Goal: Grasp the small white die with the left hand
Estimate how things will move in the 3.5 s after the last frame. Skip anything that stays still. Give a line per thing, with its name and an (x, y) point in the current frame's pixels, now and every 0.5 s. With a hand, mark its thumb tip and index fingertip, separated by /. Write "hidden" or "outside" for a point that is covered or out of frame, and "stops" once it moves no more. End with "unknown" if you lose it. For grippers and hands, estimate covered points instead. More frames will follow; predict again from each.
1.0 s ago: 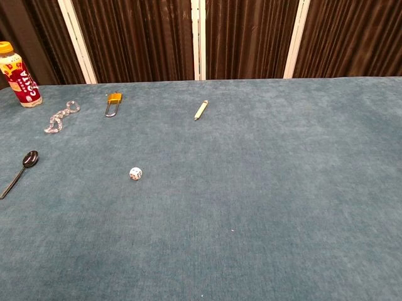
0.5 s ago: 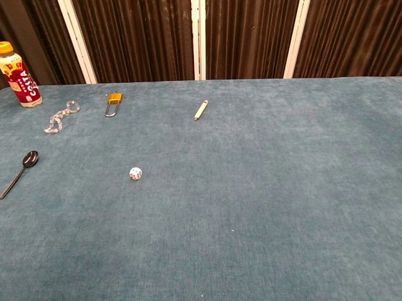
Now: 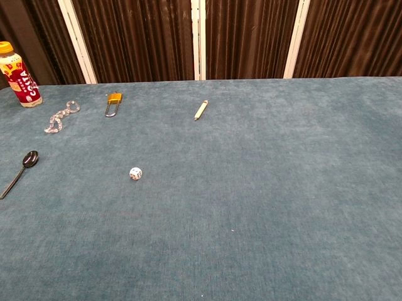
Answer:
small white die: (136, 174) (136, 174) (136, 174) (136, 174) (136, 174) (134, 173) (147, 152) (165, 169)
left robot hand: outside (53, 137)/(76, 110) (117, 166)/(133, 148) (122, 176)/(142, 155) (129, 180)/(144, 164) (132, 176)/(139, 170) (139, 142)/(150, 130) (136, 104)/(158, 78)

